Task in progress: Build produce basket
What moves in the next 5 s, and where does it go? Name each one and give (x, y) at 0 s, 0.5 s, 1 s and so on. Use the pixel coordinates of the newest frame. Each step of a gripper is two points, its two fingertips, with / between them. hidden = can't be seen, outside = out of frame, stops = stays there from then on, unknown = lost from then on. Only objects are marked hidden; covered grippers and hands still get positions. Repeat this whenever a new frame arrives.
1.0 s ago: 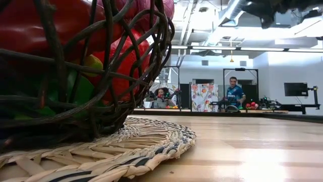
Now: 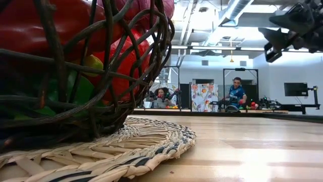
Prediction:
robot's left gripper: (69, 36)/(65, 31) (73, 38)/(69, 35) (77, 33)/(73, 30) (82, 38)/(78, 36) (86, 42)/(84, 40) stops
robot's right gripper: (268, 21)/(258, 32) (261, 38)/(253, 47) (260, 40)/(253, 49) (258, 42)/(251, 51) stops

